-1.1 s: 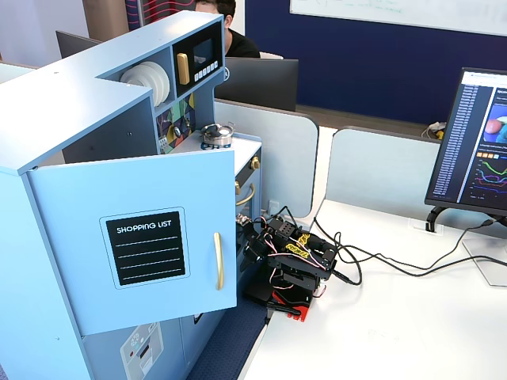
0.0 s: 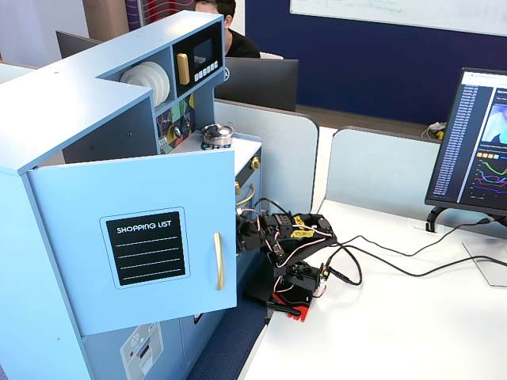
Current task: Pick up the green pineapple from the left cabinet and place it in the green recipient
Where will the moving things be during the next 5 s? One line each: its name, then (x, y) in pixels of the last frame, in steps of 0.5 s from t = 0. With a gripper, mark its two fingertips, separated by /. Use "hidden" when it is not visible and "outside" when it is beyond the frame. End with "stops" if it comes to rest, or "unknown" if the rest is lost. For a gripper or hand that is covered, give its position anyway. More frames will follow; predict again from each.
black robot gripper: (211, 258)/(209, 251) (191, 251)/(192, 235) (171, 251)/(173, 233) (159, 249)/(162, 234) (154, 247)/(157, 235) (168, 237)/(170, 228) (199, 214)/(201, 204) (188, 177)/(191, 169) (163, 159)/(168, 150) (166, 164)/(172, 153) (189, 185)/(193, 175)

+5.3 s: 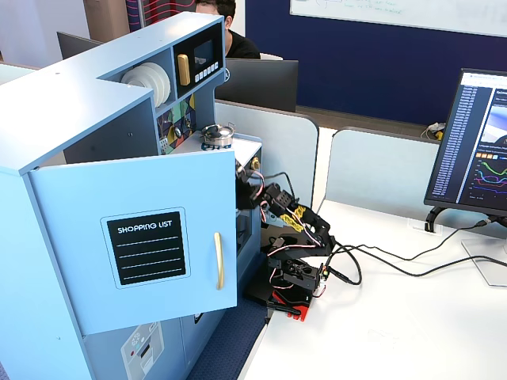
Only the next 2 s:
black robot gripper: (203, 197)/(206, 188) (221, 243)/(221, 236) (235, 271)/(232, 266) (239, 272)/(236, 267) (239, 272)/(236, 267)

